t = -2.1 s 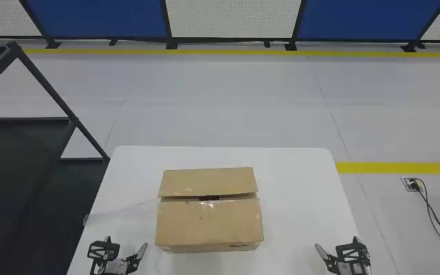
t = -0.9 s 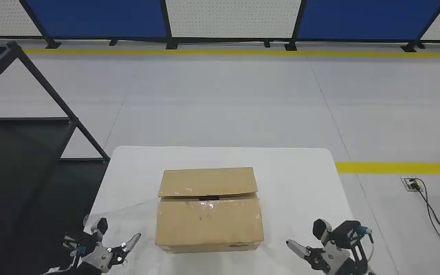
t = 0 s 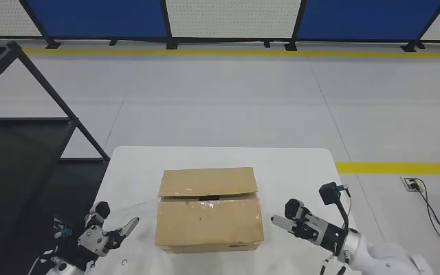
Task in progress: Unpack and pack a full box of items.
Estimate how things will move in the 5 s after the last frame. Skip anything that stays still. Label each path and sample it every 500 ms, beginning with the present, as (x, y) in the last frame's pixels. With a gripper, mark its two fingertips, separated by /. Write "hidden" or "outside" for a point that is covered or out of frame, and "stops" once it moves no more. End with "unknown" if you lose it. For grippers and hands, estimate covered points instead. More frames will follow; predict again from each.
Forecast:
robot's left gripper: (103, 203)/(140, 221) (105, 190)/(142, 204) (108, 190)/(144, 204) (121, 192)/(156, 209) (134, 196)/(166, 219) (133, 196)/(161, 218) (130, 199)/(157, 218) (126, 197)/(152, 217) (119, 197)/(146, 216) (120, 196)/(147, 216) (112, 197)/(139, 216)
robot's right gripper: (272, 220)/(288, 205) (261, 210)/(272, 202) (264, 216)/(261, 203) (277, 259)/(262, 224) outside/(257, 250) outside/(251, 270) outside/(245, 274) (261, 241)/(258, 224) (260, 208)/(260, 210) (248, 185)/(252, 201) (242, 165)/(245, 183)

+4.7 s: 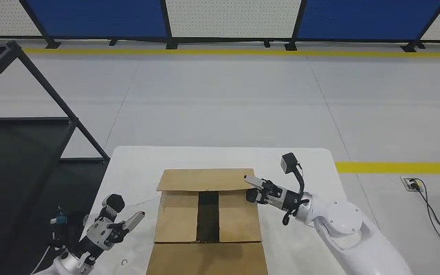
robot's left gripper: (117, 196)/(144, 215) (113, 199)/(139, 220) (114, 197)/(141, 218) (110, 202)/(137, 222) (103, 206)/(130, 225) (105, 205)/(132, 225) (96, 201)/(124, 217) (87, 200)/(117, 214) (103, 203)/(135, 223) (106, 205)/(137, 224) (117, 208)/(152, 239)
robot's right gripper: (245, 177)/(249, 193) (239, 161)/(242, 178) (238, 155)/(241, 174) (239, 130)/(245, 154) (229, 131)/(242, 156) (228, 131)/(241, 156) (206, 150)/(216, 169) (201, 178)/(216, 192) (190, 191)/(208, 205) (181, 187)/(192, 201) (162, 181)/(173, 194)

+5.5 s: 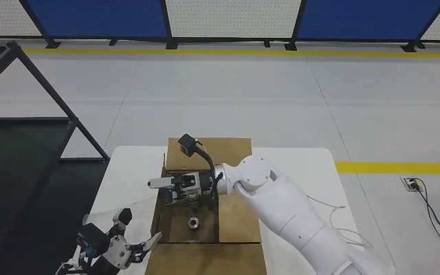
robot's left gripper: (125, 208)/(163, 236) (115, 206)/(155, 227) (92, 215)/(134, 227) (84, 222)/(126, 225) (84, 222)/(125, 224) (72, 213)/(112, 218) (68, 195)/(105, 211) (153, 186)/(179, 222) (184, 196)/(211, 227) (164, 201)/(196, 215) (146, 200)/(178, 205)
robot's right gripper: (151, 183)/(163, 195) (155, 185)/(165, 196) (170, 175)/(176, 185) (180, 174)/(185, 184) (183, 174)/(187, 184) (188, 174)/(191, 184) (208, 174)/(207, 183) (247, 187)/(240, 187) (262, 196)/(258, 196) (258, 193)/(253, 195) (256, 191)/(252, 194)

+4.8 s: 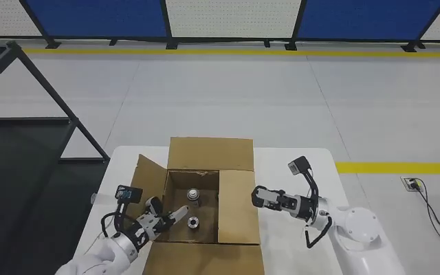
robot's left gripper: (157, 201)/(189, 209) (125, 204)/(156, 203) (150, 205)/(179, 213) (190, 211)/(218, 222) (214, 217)/(239, 224) (225, 214)/(246, 219) (238, 204)/(262, 217) (245, 204)/(270, 221) (267, 208)/(294, 225) (279, 209)/(307, 224) (271, 206)/(297, 219)
robot's right gripper: (257, 192)/(253, 195) (249, 188)/(247, 192) (248, 190)/(246, 192) (262, 202)/(256, 202) (268, 223)/(262, 217) (275, 239)/(264, 226) (290, 252)/(272, 231) (295, 254)/(276, 232) (329, 274)/(295, 242) outside/(302, 248) (318, 268)/(292, 243)

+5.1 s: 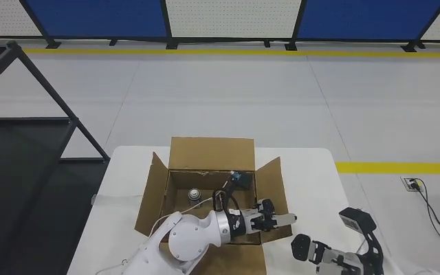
robot's left gripper: (271, 207)/(297, 219) (267, 202)/(291, 218) (226, 194)/(245, 214) (151, 193)/(158, 219) (99, 205)/(93, 232) (97, 204)/(85, 232) (99, 200)/(85, 228) (111, 203)/(99, 233) (133, 210)/(128, 247) (166, 216)/(169, 263) (165, 211)/(170, 255)
robot's right gripper: (319, 271)/(292, 244) (315, 266)/(288, 238) (281, 267)/(262, 236) (230, 274)/(234, 243) outside/(208, 243) (187, 266)/(220, 227) (198, 251)/(236, 216) (221, 224)/(261, 199) (253, 194)/(287, 189) (256, 207)/(283, 204) (248, 223)/(273, 216)

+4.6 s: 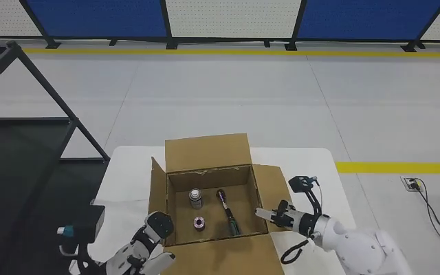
brown cardboard box: (214, 208) (209, 208) (208, 209) stops
metal socket: (199, 223) (194, 222) (192, 222) stops
robot's left gripper: (167, 215)/(171, 261) (163, 210)/(167, 253) (151, 206)/(153, 246) (116, 199)/(115, 234) (48, 222)/(31, 247) (47, 229)/(32, 252) (17, 228)/outside (25, 229)/outside (32, 228)/(2, 237) (45, 234)/(23, 242) (46, 235)/(25, 243)
robot's right gripper: (256, 211)/(282, 208) (247, 226)/(271, 218) (242, 243)/(265, 229) (237, 234)/(258, 215) (193, 223)/(221, 199) (193, 223)/(220, 199) (182, 213)/(212, 189) (178, 212)/(208, 187) (180, 212)/(209, 188) (177, 209)/(205, 185) (185, 196)/(194, 190)

